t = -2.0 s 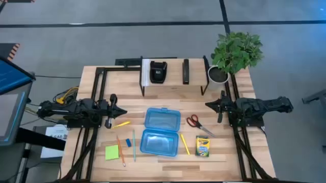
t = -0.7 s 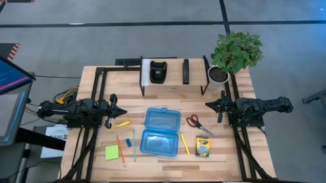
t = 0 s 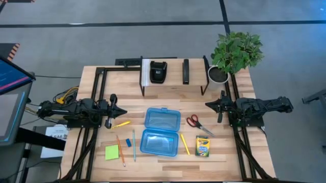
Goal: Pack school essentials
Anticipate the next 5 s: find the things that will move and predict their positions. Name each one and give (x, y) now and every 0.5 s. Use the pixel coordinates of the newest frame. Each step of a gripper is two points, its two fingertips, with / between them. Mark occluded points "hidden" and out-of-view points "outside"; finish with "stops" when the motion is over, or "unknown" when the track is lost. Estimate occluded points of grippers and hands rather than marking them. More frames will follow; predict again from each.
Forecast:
robot's right gripper: (205, 104)/(205, 103) (205, 104)/(205, 103) (205, 104)/(205, 103) (205, 104)/(206, 103) (207, 100)/(207, 99) (215, 90)/(215, 89) (203, 94)/(203, 90) (201, 105)/(202, 101) (199, 115)/(201, 111) (201, 119)/(204, 114) (198, 128)/(202, 121)

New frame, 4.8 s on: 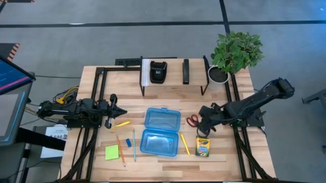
red-handled scissors: (198, 125) (198, 125) (198, 125) (198, 125) (198, 125) (198, 124) hidden (198, 119) hidden (200, 118) (200, 118)
robot's right gripper: (200, 124)/(203, 117) (199, 129)/(202, 122) (196, 127)/(200, 120) (196, 129)/(201, 121) (198, 128)/(202, 120) (200, 125)/(201, 122) (203, 123)/(204, 120) (199, 122)/(201, 119) (195, 121)/(195, 120) (196, 122)/(198, 118) (204, 123)/(207, 118)

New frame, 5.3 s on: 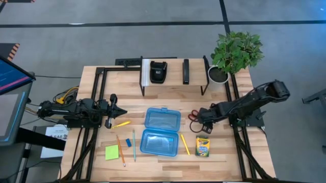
red-handled scissors: (201, 118) (201, 118) (200, 116) (194, 118) (177, 125) (158, 138) (158, 145) stops
robot's right gripper: (205, 124)/(208, 118) (205, 122)/(206, 120) (205, 121)/(205, 121) (201, 122)/(201, 122) (183, 131)/(183, 130) (164, 141)/(164, 140) (166, 142)/(166, 142) (166, 145)/(166, 141) (164, 153)/(162, 142) stops

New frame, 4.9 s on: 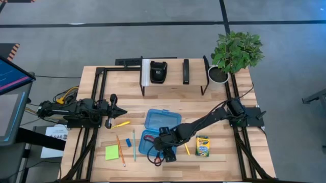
red-handled scissors: (158, 145) (158, 146) (157, 146) (157, 149) (156, 148) (155, 144) (155, 140) (156, 142) (156, 142) (158, 141) (161, 139)
blue plastic pencil box: (160, 134) (160, 134) (160, 134) (160, 134) (160, 135) (163, 134) (163, 134) (163, 134) (163, 133) (164, 130) (165, 128)
robot's right gripper: (162, 154)/(160, 143) (161, 153)/(159, 142) (163, 153)/(161, 142) (164, 151)/(162, 141) (164, 149)/(163, 142) (164, 144)/(164, 141) (165, 141)/(165, 141) (168, 144)/(168, 143) (170, 146)/(170, 139) (175, 140)/(175, 135) (177, 132)/(178, 127)

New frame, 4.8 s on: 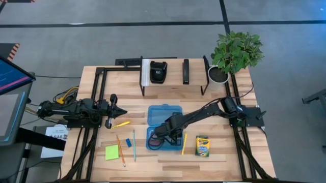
yellow utility knife: (121, 125) (121, 125) (121, 125) (121, 125) (121, 125) (121, 125) (121, 125) (121, 125) (121, 125) (127, 125) (139, 126)
robot's left gripper: (127, 112)/(127, 112) (127, 112)/(127, 112) (127, 112)/(127, 112) (127, 109)/(127, 109) (125, 107)/(125, 107) (129, 113)/(129, 114) (124, 118)/(125, 122) (118, 123)/(119, 128) (118, 123)/(119, 127) (120, 125)/(120, 125) (130, 124)/(130, 124)
robot's right gripper: (179, 131)/(179, 127) (175, 137)/(176, 132) (185, 140)/(185, 135) (184, 139)/(184, 135) (181, 134)/(182, 130) stops

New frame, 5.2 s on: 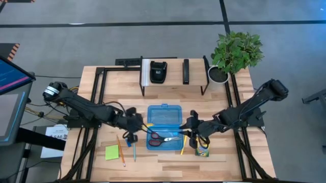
yellow utility knife: (143, 126) (160, 138) hidden hidden hidden (162, 133) stops
robot's left gripper: (142, 128)/(142, 128) (159, 136)/(159, 136) (160, 135)/(160, 137) (153, 129)/(152, 134) (137, 134)/(137, 138) (129, 136)/(130, 139) (129, 139)/(128, 143) (130, 141)/(127, 145) stops
robot's right gripper: (179, 133)/(179, 128) (181, 128)/(181, 124) (182, 130)/(182, 125) (182, 131)/(183, 126) (181, 127)/(182, 123) stops

